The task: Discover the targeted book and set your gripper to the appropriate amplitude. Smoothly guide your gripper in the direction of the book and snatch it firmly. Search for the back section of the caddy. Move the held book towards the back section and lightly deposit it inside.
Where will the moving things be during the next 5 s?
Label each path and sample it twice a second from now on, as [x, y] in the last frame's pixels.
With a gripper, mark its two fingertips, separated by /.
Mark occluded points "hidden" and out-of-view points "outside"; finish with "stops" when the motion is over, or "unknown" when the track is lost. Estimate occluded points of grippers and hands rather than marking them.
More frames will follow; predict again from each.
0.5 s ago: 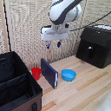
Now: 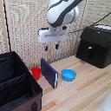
dark blue book: [49, 73] [49, 73] [49, 73] [49, 73] [49, 73] [49, 70] [49, 63] [49, 53] [47, 43] [44, 36] [38, 30]
gripper: [57, 48]/[47, 50] [54, 54]/[44, 56] [53, 60]/[44, 62] [54, 66]/[44, 68] [52, 68]/[46, 70] [50, 68]/[48, 69] [50, 59]/[47, 59] [50, 47]/[48, 47] [49, 38]/[47, 37] [47, 31]/[45, 30] [43, 25]/[40, 24]

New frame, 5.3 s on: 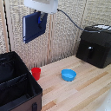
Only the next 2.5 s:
dark blue book: [35, 27] [25, 34] [15, 43] [4, 50] [0, 55] [4, 63]
gripper: [38, 23]/[35, 22] [29, 30]/[26, 29] [18, 39]/[15, 37] [5, 45]/[2, 44] outside [4, 59]/[1, 58]

